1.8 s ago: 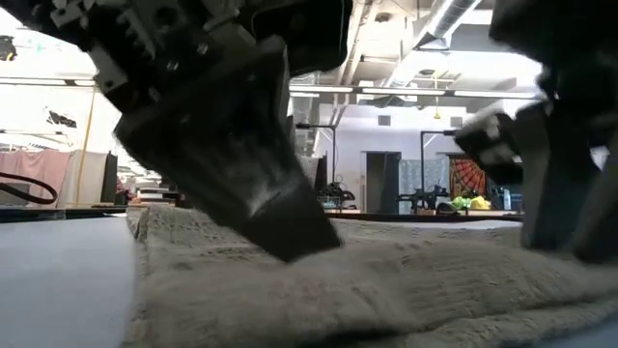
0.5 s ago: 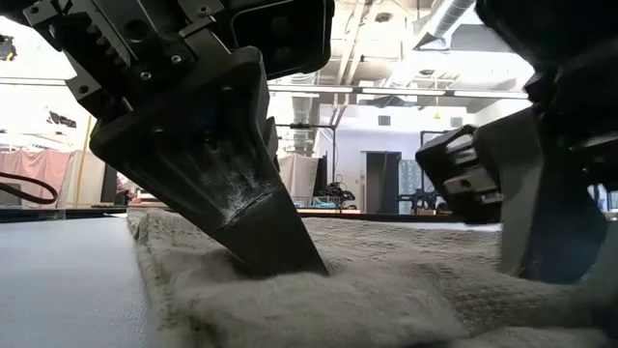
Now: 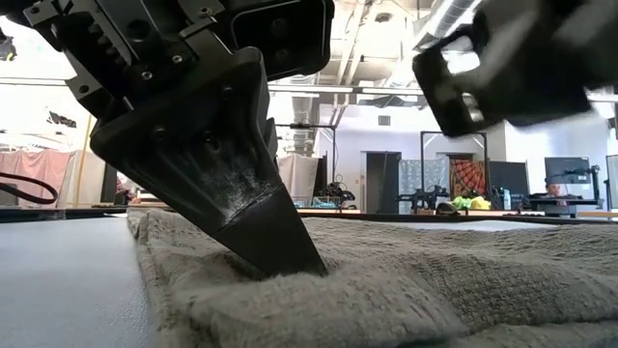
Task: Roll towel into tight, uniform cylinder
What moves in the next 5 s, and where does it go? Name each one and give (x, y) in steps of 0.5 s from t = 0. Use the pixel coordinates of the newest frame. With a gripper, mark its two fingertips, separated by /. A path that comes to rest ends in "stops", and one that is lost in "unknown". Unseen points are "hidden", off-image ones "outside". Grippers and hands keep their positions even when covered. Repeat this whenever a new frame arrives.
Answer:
gray textured towel: (367, 277) (362, 271) (367, 278) (367, 278) (365, 276) (351, 265) (321, 254) (306, 255) (295, 257) stops
left gripper: (301, 280)/(297, 273) (301, 282)/(297, 275) (300, 263)/(297, 255) (282, 159)/(284, 155) (215, 217)/(221, 213) (203, 225)/(209, 223) (211, 223)/(218, 221) (222, 162)/(227, 159) (235, 86)/(238, 80) (241, 151)/(271, 139) (0, 227)/(138, 200)
right gripper: (531, 121)/(492, 116) (541, 300)/(488, 298) (476, 125)/(436, 132) (346, 143)/(336, 140) (293, 157)/(289, 153) (301, 209)/(297, 204) (326, 222)/(321, 218) (416, 191)/(397, 191) (591, 171)/(534, 172) (609, 217)/(573, 213) (566, 238)/(495, 214)

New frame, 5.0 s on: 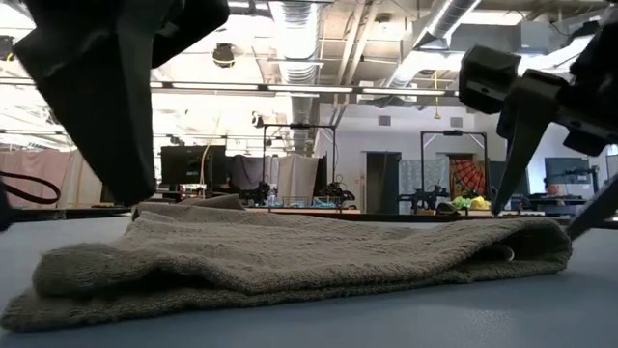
gray textured towel: (295, 257) (285, 261) (295, 263) (286, 258) (277, 252) (271, 250) (267, 248) (255, 238) (241, 227) (241, 227) (244, 233)
left gripper: (0, 227)/(138, 200) (0, 304)/(114, 287) (34, 333)/(83, 298) (18, 274)/(45, 250) (3, 215)/(8, 203) (0, 188)/(0, 180) (0, 168)/(0, 163) (0, 96)/(0, 99) (0, 10)/(0, 24) (203, 43)/(186, 47) (237, 93)/(226, 109)
right gripper: (566, 238)/(495, 214) (560, 259)/(506, 224) (582, 261)/(567, 237) (594, 265)/(577, 246) (606, 270)/(587, 254) (610, 268)/(592, 254) (613, 264)/(595, 252) (615, 262)/(597, 250) stops

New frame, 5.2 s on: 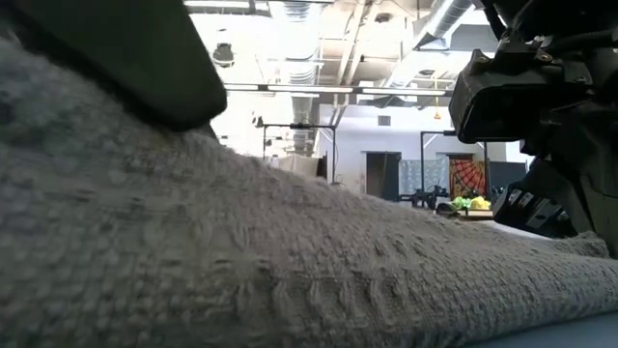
gray textured towel: (246, 237) (263, 239) (281, 240) (295, 242) (296, 245) (297, 247) (296, 249) (287, 247) (276, 248) (265, 249) (272, 259)
left gripper: (205, 118)/(203, 145) (176, 159)/(187, 167) (148, 199)/(172, 190) (126, 232)/(160, 208) (126, 232)/(160, 208) (126, 232)/(161, 208) (126, 232)/(162, 208) (139, 224)/(171, 202) (208, 185)/(217, 172) (278, 146)/(264, 142) (301, 192)/(278, 183)
right gripper: (616, 261)/(599, 249) (616, 261)/(599, 249) (616, 261)/(599, 249) (616, 259)/(600, 247) (616, 247)/(606, 237) (616, 236)/(613, 226) (616, 225)/(611, 215) (616, 221)/(582, 207) (614, 238)/(583, 224) (610, 254)/(584, 242) (608, 261)/(585, 249)

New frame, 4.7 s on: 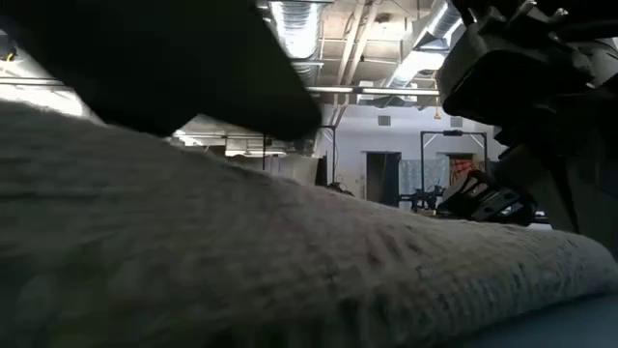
gray textured towel: (261, 249) (280, 266) (299, 282) (283, 279) (245, 264) (221, 249) (211, 241) (220, 254) (235, 268) (243, 267) (251, 266)
left gripper: (305, 130)/(282, 130) (297, 233)/(276, 217) (290, 336)/(270, 304) (274, 320)/(256, 292) (322, 152)/(300, 142) (307, 28)/(283, 27) (233, 68)/(214, 65) (180, 190)/(176, 179) (133, 259)/(140, 243) (66, 240)/(75, 228) (0, 222)/(10, 213)
right gripper: (608, 261)/(584, 249) (608, 261)/(585, 249) (608, 261)/(586, 249) (566, 245)/(548, 239) (549, 240)/(533, 235) (533, 236)/(520, 231) (517, 235)/(508, 230) (510, 237)/(503, 230) (525, 239)/(517, 232) (567, 241)/(554, 236) (608, 244)/(591, 240)

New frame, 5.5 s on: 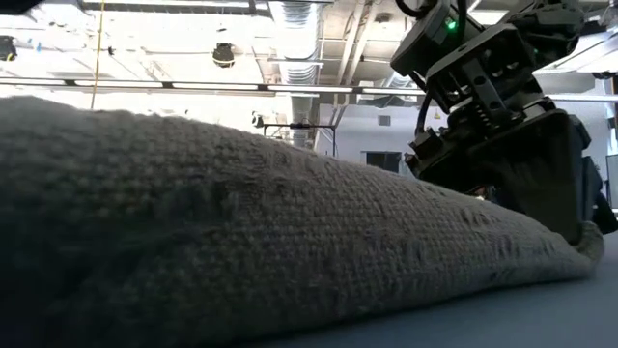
gray textured towel: (246, 232) (254, 247) (262, 261) (270, 276) (285, 273) (292, 266) (295, 260) (295, 263) (293, 262) (283, 257) (270, 250)
left gripper: (0, 87)/(0, 97) (109, 163)/(101, 159) (218, 239)/(203, 222) (326, 315)/(304, 285) (264, 319)/(251, 287) (252, 304)/(240, 277) (263, 288)/(249, 265) (265, 300)/(251, 275) (262, 295)/(249, 270) (250, 260)/(237, 242) (253, 202)/(239, 193)
right gripper: (574, 244)/(560, 238) (571, 244)/(558, 238) (568, 244)/(556, 238) (566, 244)/(554, 238) (542, 178)/(546, 213) (534, 141)/(537, 164) (551, 141)/(548, 126) (616, 222)/(596, 173) (605, 254)/(531, 203) (577, 266)/(530, 229) (561, 274)/(535, 249)

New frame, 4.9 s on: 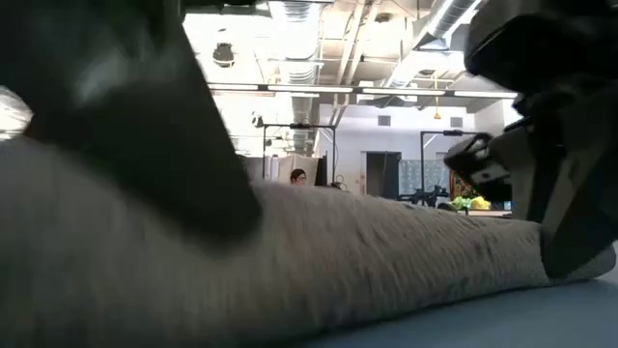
gray textured towel: (275, 253) (251, 237) (256, 240) (285, 262) (324, 280) (343, 285) (348, 288) (348, 288) (348, 288) (348, 287) (336, 281)
left gripper: (239, 232)/(227, 220) (309, 83)/(288, 85) (251, 116)/(234, 121) (237, 199)/(217, 197) (259, 278)/(237, 265) (253, 318)/(232, 297) (247, 346)/(227, 327) (256, 346)/(235, 331) (257, 346)/(236, 331) (250, 346)/(229, 329) (216, 278)/(197, 261)
right gripper: (554, 276)/(529, 249) (587, 263)/(560, 249) (539, 254)/(521, 244) (557, 257)/(537, 247) (599, 266)/(582, 254) (616, 268)/(611, 255) (616, 181)/(601, 182) (616, 53)/(575, 75) outside outside (616, 271)/(616, 242)

